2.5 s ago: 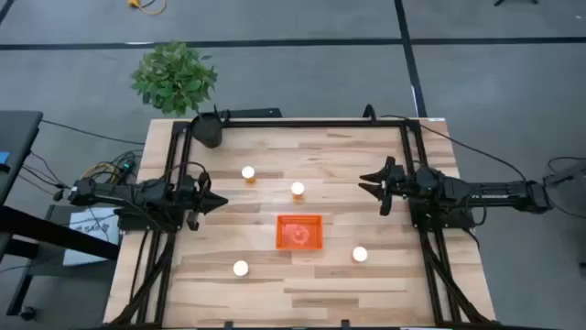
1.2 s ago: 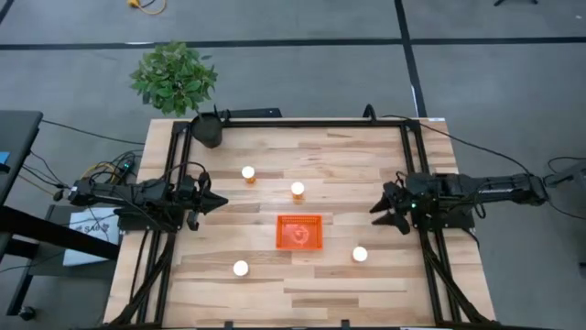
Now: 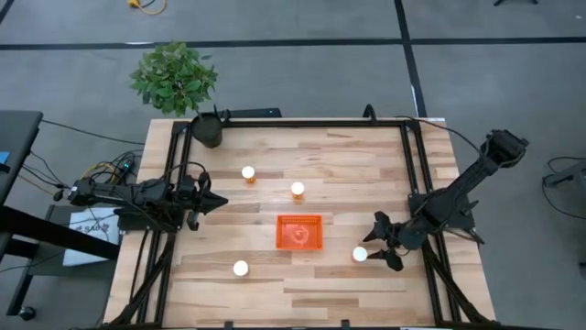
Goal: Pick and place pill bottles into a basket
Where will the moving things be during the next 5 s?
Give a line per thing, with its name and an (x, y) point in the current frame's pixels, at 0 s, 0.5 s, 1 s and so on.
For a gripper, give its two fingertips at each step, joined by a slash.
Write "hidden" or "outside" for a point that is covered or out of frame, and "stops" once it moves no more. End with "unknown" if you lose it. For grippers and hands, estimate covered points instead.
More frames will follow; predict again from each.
orange pill bottle with white cap: (359, 255) (357, 257) (355, 256) (355, 254) (349, 251) (349, 252) (351, 253) (351, 253) (351, 253) (351, 253) (346, 250)
robot's right gripper: (367, 258)/(363, 242) (354, 267)/(352, 252) (346, 266)/(345, 251) (346, 263)/(345, 254) (336, 260)/(334, 249) (336, 261)/(335, 251) (339, 262)/(337, 254) (338, 262)/(337, 253) (338, 262)/(337, 253) (338, 262)/(337, 253) (333, 259)/(332, 250)

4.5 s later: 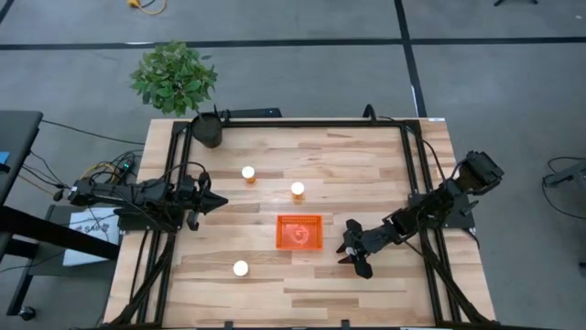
orange pill bottle with white cap: (351, 253) (346, 250) (342, 243) (331, 229) (320, 226) (313, 231) stops
robot's right gripper: (338, 262)/(337, 253) (333, 259)/(332, 250) (330, 253)/(328, 244) (320, 238)/(318, 228) (299, 233)/(298, 224) (294, 241)/(293, 232) (296, 245)/(295, 240) (292, 240)/(292, 236) (292, 223)/(292, 210) (311, 206)/(312, 190) (334, 199)/(337, 185)

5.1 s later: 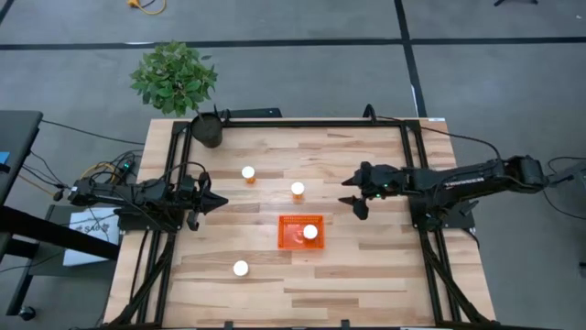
robot's right gripper: (338, 199)/(341, 184) (340, 200)/(343, 186) (334, 203)/(336, 189) (326, 206)/(328, 192) (314, 207)/(315, 193) (305, 196)/(306, 183) (298, 195)/(298, 181) (296, 197)/(295, 183) (297, 196)/(296, 187) (296, 195)/(295, 187) (287, 192)/(286, 184)

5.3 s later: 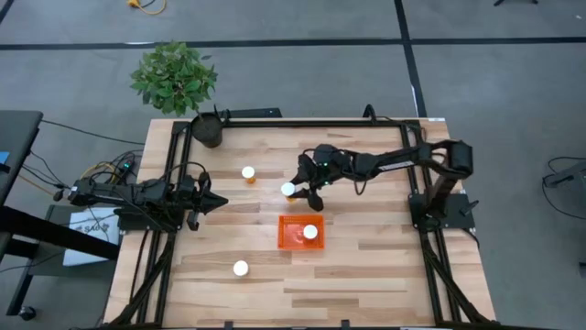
orange pill bottle with white cap: (289, 192) (294, 203) (299, 214) (299, 217) (301, 219) (297, 225) (295, 227) (294, 226) (293, 223) (293, 228) (295, 233)
robot's right gripper: (289, 196)/(287, 187) (296, 200)/(294, 190) (299, 218)/(297, 208) (299, 222)/(297, 212) (302, 224)/(300, 214) (297, 229)/(295, 220) (295, 230)/(293, 221) (293, 231)/(291, 221) (292, 226)/(291, 216) (293, 228)/(290, 215) (290, 226)/(288, 213)

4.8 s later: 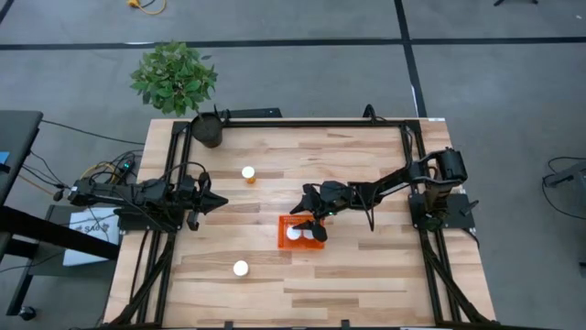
robot's right gripper: (293, 228)/(290, 214) (283, 224)/(279, 210) (280, 237)/(273, 223) (290, 240)/(287, 226) (323, 240)/(321, 225) (362, 229)/(358, 216) (371, 226)/(365, 214) (375, 223)/(368, 213) (376, 223)/(370, 214) (371, 228)/(365, 219) (367, 232)/(364, 224)

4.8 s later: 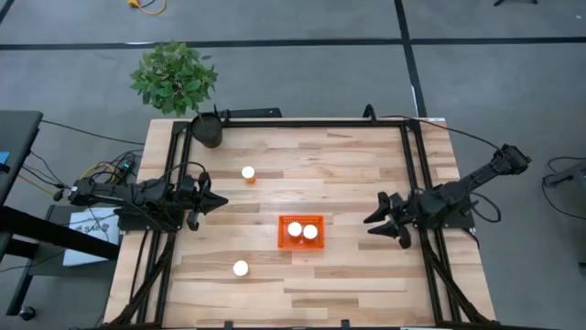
robot's left gripper: (227, 201)/(227, 201) (227, 201)/(227, 201) (227, 201)/(227, 201) (227, 201)/(227, 201) (227, 201)/(227, 201) (227, 198)/(227, 198) (227, 196)/(227, 196) (227, 196)/(227, 196) (218, 174)/(218, 179) (208, 155)/(211, 161) (224, 163)/(227, 169)

